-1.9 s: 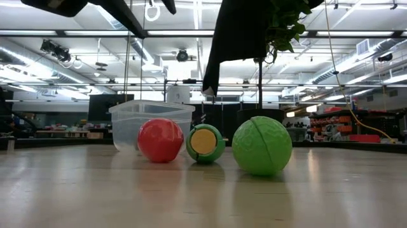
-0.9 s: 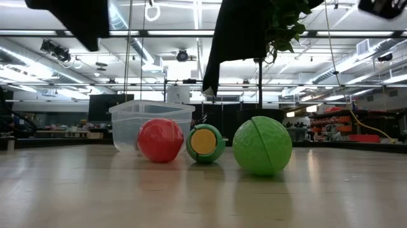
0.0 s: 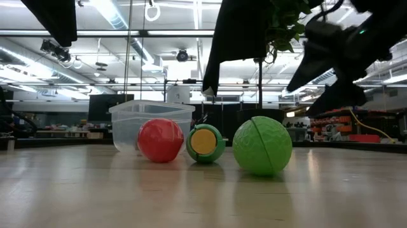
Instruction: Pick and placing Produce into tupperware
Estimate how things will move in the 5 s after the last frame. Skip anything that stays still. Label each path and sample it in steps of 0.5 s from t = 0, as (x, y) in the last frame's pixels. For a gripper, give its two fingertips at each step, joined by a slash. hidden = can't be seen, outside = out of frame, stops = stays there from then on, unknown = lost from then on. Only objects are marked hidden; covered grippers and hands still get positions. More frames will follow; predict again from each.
robot's right gripper: (288, 93)/(306, 116) (268, 101)/(287, 126) (264, 103)/(287, 128) (250, 101)/(278, 118) (243, 118)/(273, 130) (247, 127)/(277, 136) (247, 129)/(277, 138) (248, 130)/(277, 139) (251, 131)/(277, 140) (252, 131)/(275, 139) (255, 131)/(276, 139)

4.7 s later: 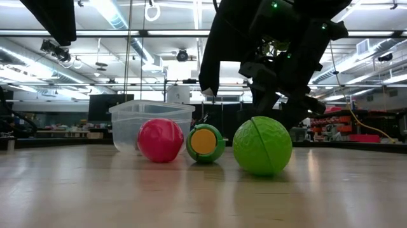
dark green toy watermelon: hidden (265, 128) (241, 63) hidden hidden hidden (139, 19) (144, 53) (149, 83) (152, 90) (154, 93)
robot's left gripper: (66, 46)/(72, 42) (67, 46)/(72, 42) (68, 46)/(73, 42) (68, 46)/(73, 42) (67, 46)/(72, 42) (64, 47)/(68, 43) (32, 41)/(33, 39) (13, 37)/(13, 34) stops
robot's right gripper: (253, 131)/(275, 139) (256, 125)/(277, 135) (228, 49)/(247, 76) outside/(226, 19) outside outside (130, 1)/(151, 31) (131, 50)/(155, 67) (140, 72)/(163, 83) (143, 79)/(166, 91) (147, 84)/(169, 94)

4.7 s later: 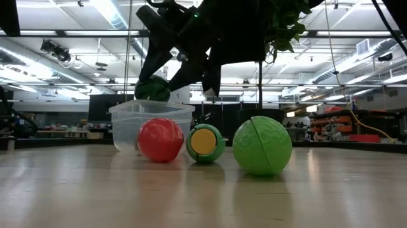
dark green toy watermelon: (153, 92) (155, 94) (156, 95) (150, 111) (142, 134) stops
light green bumpy toy gourd: (262, 146) (262, 146) (262, 146) (262, 146) (262, 146) (262, 146) (262, 146) (263, 146) (267, 146) (271, 147) (275, 147)
robot's left gripper: (12, 36)/(11, 34) (12, 36)/(11, 34) (13, 36)/(12, 34) (13, 36)/(12, 34) (13, 36)/(12, 34) (15, 36)/(14, 34) (15, 36)/(15, 33) (18, 37)/(17, 33) (20, 37)/(20, 33) stops
robot's right gripper: (143, 80)/(166, 92) (146, 84)/(169, 95) (146, 84)/(169, 96) (144, 83)/(169, 96) (136, 62)/(161, 81) (195, 8)/(200, 37) (291, 37)/(259, 60) (330, 30)/(254, 42) (303, 95)/(239, 85) (304, 134)/(237, 123) (302, 160)/(236, 145)

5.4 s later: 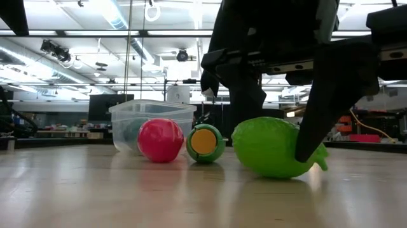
light green bumpy toy gourd: (277, 148) (271, 146) (196, 49) (170, 32) (156, 37) (146, 46) (152, 76) (157, 86) (162, 90) (165, 94) (172, 121)
robot's right gripper: (303, 159)/(242, 147) (289, 156)/(240, 145) (209, 57)/(177, 61) (129, 10)/(135, 19) (125, 29)/(139, 38) (135, 36)/(152, 43) (137, 72)/(156, 79) (147, 84)/(166, 90) (153, 89)/(172, 95) (150, 90)/(171, 96) (146, 88)/(170, 96)

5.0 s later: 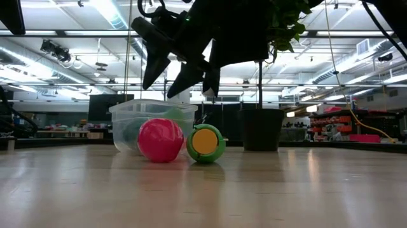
robot's left gripper: (18, 34)/(14, 29) (19, 34)/(15, 29) (20, 34)/(16, 29) (21, 34)/(16, 28) (21, 34)/(15, 28) (23, 34)/(16, 27) (30, 33)/(23, 27) (33, 32)/(23, 26) stops
robot's right gripper: (146, 88)/(170, 96) (131, 42)/(154, 62) outside/(232, 34) (228, 31)/(252, 61) (191, 76)/(226, 98) (200, 88)/(233, 102) (208, 111)/(245, 122) (168, 87)/(206, 109) (179, 100)/(221, 120) (189, 115)/(238, 132) (190, 117)/(239, 134)

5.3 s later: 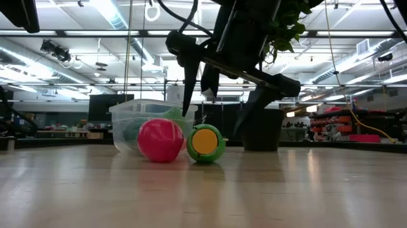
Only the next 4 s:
green toy vegetable with yellow end: (205, 144) (205, 144) (205, 144) (205, 144) (204, 144) (203, 144) (197, 138) (191, 112) (167, 72)
red toy apple: (160, 140) (149, 140) stops
robot's right gripper: (188, 116)/(237, 134) (182, 127)/(232, 146) (180, 137)/(231, 155) (180, 142)/(226, 159) (184, 144)/(222, 157) (185, 144)/(221, 157) (180, 140)/(217, 154) (172, 114)/(208, 131) (148, 60)/(180, 86)

